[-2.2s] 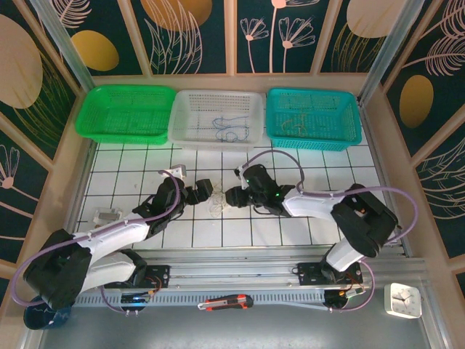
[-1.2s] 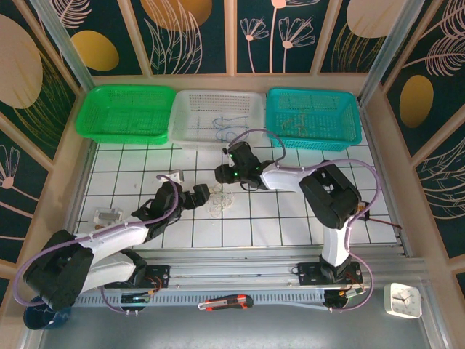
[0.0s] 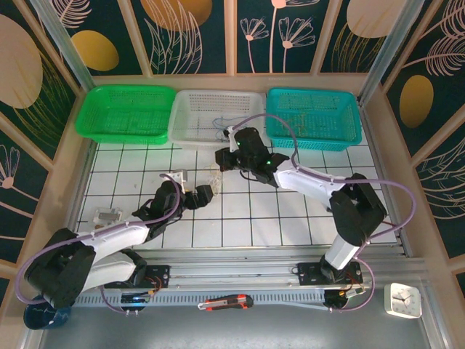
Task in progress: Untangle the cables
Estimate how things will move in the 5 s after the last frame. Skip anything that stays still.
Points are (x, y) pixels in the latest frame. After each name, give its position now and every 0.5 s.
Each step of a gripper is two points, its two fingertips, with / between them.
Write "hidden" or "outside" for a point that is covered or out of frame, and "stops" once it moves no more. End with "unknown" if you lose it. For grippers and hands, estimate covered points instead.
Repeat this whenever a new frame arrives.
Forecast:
yellow cable: (214, 176) (215, 179) (213, 170) (220, 146) (245, 132) (271, 130) (296, 127) stops
white cable: (216, 183) (216, 186) (214, 190) (210, 193) (209, 193) stops
white cable: (216, 185) (217, 189) (215, 192) (211, 195) stops
robot's left gripper: (189, 191)/(209, 188) (197, 179)/(217, 180) (206, 174)/(218, 176) (209, 184)/(214, 185) (205, 182)/(218, 184) (195, 173)/(214, 174) (188, 166)/(209, 165) (184, 165)/(203, 158) (182, 167)/(200, 156) (179, 172)/(198, 161) (181, 172)/(199, 162)
robot's right gripper: (216, 156)/(217, 156) (213, 154)/(213, 154) (210, 157)/(210, 157) (222, 126)/(222, 126) (271, 95)/(271, 95) (313, 99)/(313, 99) (307, 100)/(316, 106) (262, 121)/(272, 124) (218, 177)/(228, 175) (209, 182)/(218, 179) (212, 189)/(212, 189)

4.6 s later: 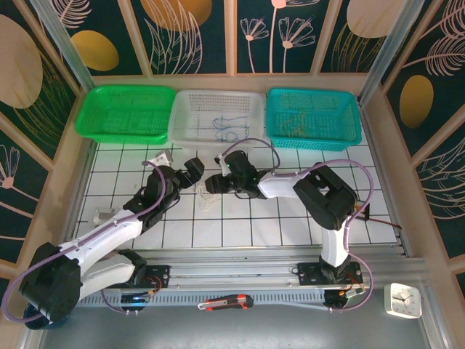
white cable: (208, 193) (206, 195) (212, 196) (217, 192) (219, 189) (221, 192) (223, 195) stops
white cable: (209, 195) (208, 197) (216, 198) (220, 193) (223, 191) (226, 194) (229, 198) stops
robot's left gripper: (179, 172)/(198, 161) (181, 173)/(200, 163) (191, 178)/(211, 171) (194, 176)/(212, 171) (205, 175)/(216, 171) (203, 180)/(211, 177) (199, 183)/(206, 180) (211, 176)/(217, 175) (225, 177)/(232, 177) (224, 181)/(230, 182) (227, 179)/(232, 180)
robot's right gripper: (207, 184)/(217, 182) (215, 191)/(215, 191) (223, 189)/(223, 189) (228, 177)/(228, 176) (227, 180)/(227, 180) (227, 180)/(227, 180) (238, 195)/(238, 195) stops

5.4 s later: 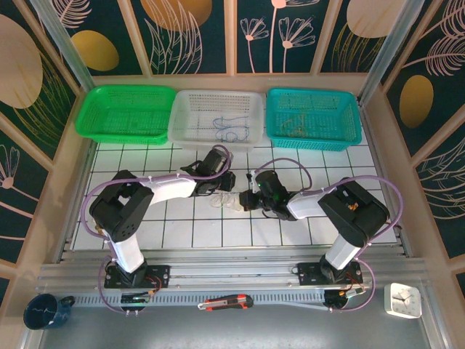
white cable: (225, 198) (225, 195) (225, 188) (226, 182) (228, 181) (228, 161) (229, 123) (222, 76) (174, 89) (148, 90) (138, 98)
white cable: (231, 201) (231, 200) (231, 199) (231, 194) (232, 192) (234, 187) (237, 181) (238, 185) (238, 189) stops
robot's left gripper: (228, 179)/(231, 180) (229, 174)/(229, 174) (225, 151)/(225, 151) (224, 143)/(224, 143) (227, 142)/(227, 142) (229, 125)/(229, 125) (219, 79)/(219, 79) (201, 22)/(201, 22) (170, 10)/(170, 10) (127, 22)/(127, 22) (119, 52)/(119, 52)
robot's right gripper: (240, 198)/(241, 198) (240, 198)/(241, 198) (239, 197)/(239, 197) (235, 192)/(243, 190) (231, 174)/(243, 171) (222, 165)/(230, 164) (229, 172)/(234, 171) (238, 184)/(244, 184) (233, 180)/(243, 180) (235, 173)/(247, 171) (243, 173)/(255, 171)

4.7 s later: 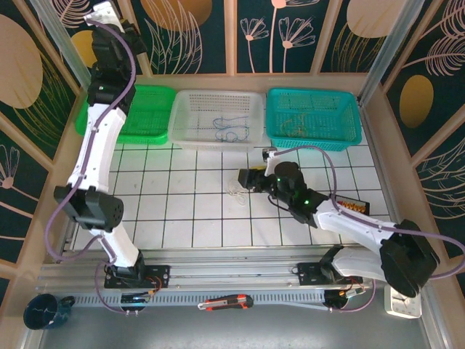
white cable: (129, 91) (145, 103) (144, 109) (143, 115) (142, 121) stops
white cable: (237, 190) (237, 190) (237, 190) (236, 190) (236, 190) (235, 190) (236, 190) (237, 190) (237, 190) (240, 185) (243, 180)
robot's left gripper: (120, 23)/(120, 23) (122, 68)/(122, 68) (120, 71)/(144, 61) (164, 111)/(185, 104) (194, 164)/(213, 159) (205, 176)/(222, 174) (224, 172)/(238, 175) (230, 177)/(239, 181) (230, 180)/(235, 182) (233, 178)/(233, 178) (237, 168)/(237, 168)
robot's right gripper: (239, 171)/(251, 169) (245, 175)/(258, 173) (246, 178)/(259, 177) (247, 187)/(257, 186) (242, 196)/(242, 196) (238, 196)/(238, 196) (257, 181)/(265, 182) (269, 186)/(277, 188) (268, 186)/(277, 187) (257, 193)/(266, 193) (245, 189)/(254, 189)

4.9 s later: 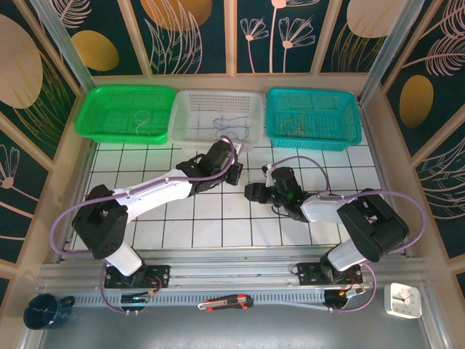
white cable: (243, 180) (243, 180) (243, 177) (237, 174) (234, 172) (229, 178) (222, 177) (222, 177) (222, 178) (224, 180) (225, 183)
robot's left gripper: (237, 167)/(237, 167) (238, 169)/(238, 169) (242, 165)/(242, 165) (230, 155)/(230, 155) (221, 149)/(221, 149) (220, 155)/(220, 155) (218, 156)/(218, 156) (218, 156)/(218, 156) (215, 158)/(215, 158) (210, 164)/(217, 166) (206, 167)/(221, 173)
robot's right gripper: (245, 190)/(255, 190) (244, 185)/(253, 185) (243, 180)/(245, 179) (247, 185)/(247, 185) (248, 190)/(254, 191) (249, 175)/(257, 175) (235, 168)/(244, 166) (225, 166)/(232, 165) (243, 161)/(244, 161) (236, 155)/(236, 155) (232, 158)/(232, 157)

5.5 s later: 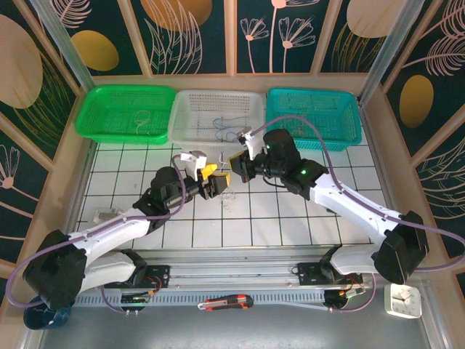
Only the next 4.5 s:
white cable: (227, 186) (225, 181) (226, 175) (228, 165) (228, 153) (220, 140) (195, 123) (180, 116) (200, 128) (212, 122)
robot's left gripper: (217, 166)/(229, 174) (227, 168)/(227, 168) (225, 157)/(225, 157) (227, 149)/(227, 149) (230, 139)/(230, 139) (214, 94)/(214, 94) (174, 62)/(174, 62) (173, 55)/(173, 55) (185, 66)/(185, 66) (206, 65)/(206, 65)
robot's right gripper: (229, 162)/(229, 161) (226, 164)/(226, 164) (239, 176)/(249, 168) (225, 176)/(236, 167) (222, 167)/(224, 165) (230, 184)/(233, 183) (234, 190)/(236, 189) (229, 189)/(237, 186) (211, 159)/(223, 150) (208, 147)/(214, 144)

